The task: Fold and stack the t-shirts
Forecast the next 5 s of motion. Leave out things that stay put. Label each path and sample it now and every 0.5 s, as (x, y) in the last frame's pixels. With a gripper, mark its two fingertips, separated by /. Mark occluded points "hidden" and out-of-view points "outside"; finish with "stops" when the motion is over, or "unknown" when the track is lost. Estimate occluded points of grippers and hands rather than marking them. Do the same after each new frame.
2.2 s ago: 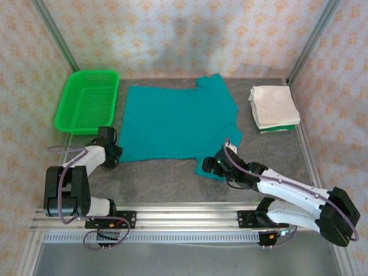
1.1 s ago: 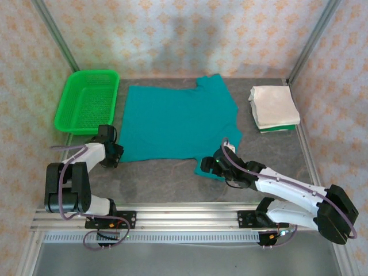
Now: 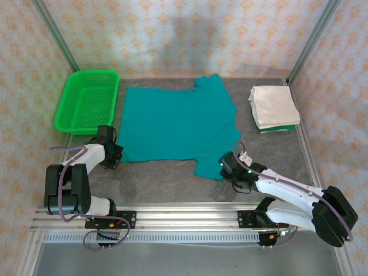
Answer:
teal t-shirt: (183, 125) (185, 129) (188, 132) (190, 136) (188, 132) (186, 127) (185, 124) stops
robot's left gripper: (118, 159)/(118, 159) (118, 159)/(118, 159) (118, 158)/(118, 158) (120, 166)/(120, 166) (116, 153)/(116, 153) (115, 147)/(115, 147) (117, 140)/(117, 140) (118, 134)/(118, 134) (120, 130)/(120, 130) (121, 128)/(121, 128) (122, 127)/(122, 127)
robot's right gripper: (226, 171)/(232, 175) (222, 172)/(228, 176) (229, 174)/(229, 174) (236, 182)/(236, 182) (236, 161)/(236, 161) (234, 146)/(234, 146) (234, 138)/(234, 138) (234, 131)/(234, 131) (234, 125)/(234, 125) (233, 123)/(233, 123) (233, 121)/(233, 121)

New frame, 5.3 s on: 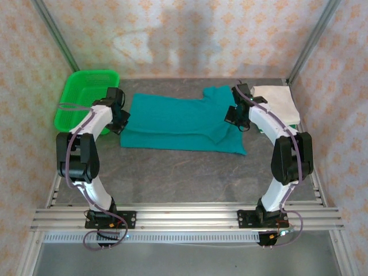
teal t-shirt: (185, 122) (185, 122) (185, 122) (185, 122) (185, 122) (185, 122) (185, 126) (186, 135) (185, 139) stops
robot's left gripper: (122, 126)/(122, 126) (125, 127)/(125, 127) (128, 126)/(128, 126) (127, 127)/(132, 122) (126, 120)/(132, 113) (143, 134)/(149, 130) (141, 143)/(147, 138) (140, 157)/(146, 152) (130, 161)/(142, 150) (127, 162)/(143, 148) (126, 161)/(142, 148)
robot's right gripper: (233, 122)/(233, 122) (233, 122)/(233, 122) (232, 124)/(232, 124) (225, 119)/(237, 124) (228, 122)/(240, 128) (228, 141)/(233, 145) (233, 148)/(240, 152) (238, 155)/(247, 161) (215, 151)/(226, 156) (212, 154)/(214, 155) (209, 138)/(209, 138)

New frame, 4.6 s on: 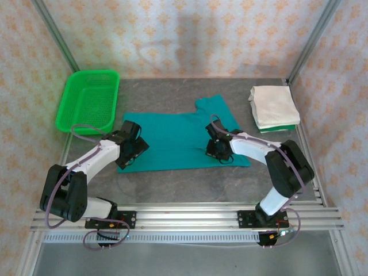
robot's left gripper: (127, 162)/(143, 148) (126, 161)/(142, 148) (128, 161)/(144, 148) (130, 161)/(146, 149) (130, 161)/(146, 148) (130, 163)/(145, 150) (129, 163)/(145, 150) (131, 161)/(146, 148) (131, 160)/(146, 148) (136, 151)/(152, 140) (141, 154)/(156, 142)
robot's right gripper: (212, 154)/(214, 154) (209, 137)/(209, 137) (207, 131)/(220, 134) (224, 140)/(231, 146) (218, 130)/(225, 138) (209, 114)/(217, 122) (213, 115)/(222, 122) (211, 122)/(219, 128) (210, 114)/(218, 120) (217, 132)/(226, 137) (230, 147)/(239, 153)

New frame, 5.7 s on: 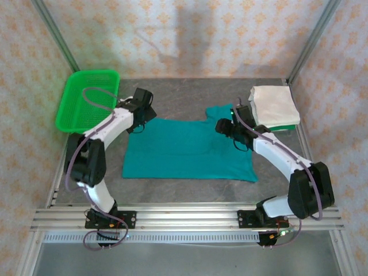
robot's left gripper: (132, 126)/(148, 115) (130, 120)/(137, 116) (132, 120)/(137, 117) (134, 119)/(134, 119) (135, 119)/(135, 119) (135, 119)/(135, 119) (136, 119)/(136, 119) stops
robot's right gripper: (220, 126)/(231, 130) (216, 127)/(228, 131) (216, 126)/(227, 130) (219, 121)/(230, 125) (228, 101)/(236, 104) (226, 103)/(232, 105) (227, 105)/(231, 105) (226, 106)/(236, 107) (227, 106)/(237, 107) (230, 108)/(232, 108) (232, 109)/(232, 109)

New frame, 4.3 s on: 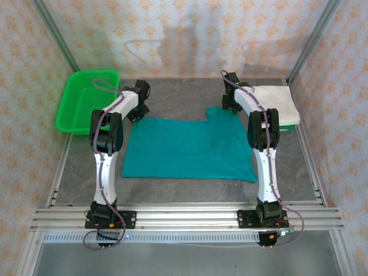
teal t-shirt: (191, 147) (191, 147) (191, 147) (190, 147) (190, 151) (190, 154) (190, 158) (189, 160) stops
robot's left gripper: (137, 119)/(137, 119) (137, 119)/(137, 119) (137, 116)/(137, 116) (132, 116)/(132, 116) (128, 123)/(128, 123) (125, 128)/(125, 128) (125, 136)/(125, 136) (124, 144)/(124, 144) (123, 151)/(123, 151) (123, 148)/(123, 148) (122, 162)/(122, 162)
robot's right gripper: (227, 108)/(235, 109) (231, 108)/(231, 108) (234, 107)/(234, 107) (239, 110)/(239, 110) (239, 119)/(239, 119) (244, 131)/(244, 131) (247, 144)/(247, 144) (248, 155)/(248, 155) (247, 157)/(247, 157) stops

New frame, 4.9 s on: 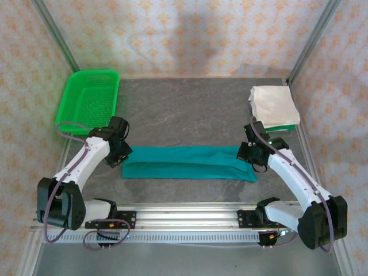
teal t-shirt: (189, 163) (189, 163) (189, 163) (189, 163) (189, 163) (189, 163) (189, 163) (189, 163) (186, 162) (183, 155) (182, 147)
robot's left gripper: (122, 159)/(122, 159) (124, 168)/(124, 168) (116, 169)/(130, 158) (130, 159)/(146, 150) (130, 161)/(146, 152) (136, 160)/(153, 152) (194, 151)/(202, 150) (216, 161)/(218, 161) (210, 161)/(215, 161) (186, 146)/(192, 145) (149, 153)/(156, 151)
robot's right gripper: (245, 156)/(245, 156) (245, 156)/(245, 156) (237, 153)/(248, 158) (221, 155)/(231, 157) (215, 155)/(215, 155) (205, 155)/(216, 155) (238, 154)/(246, 159) (232, 162)/(234, 165) (231, 155)/(234, 157) (215, 118)/(221, 121) (212, 108)/(223, 113)

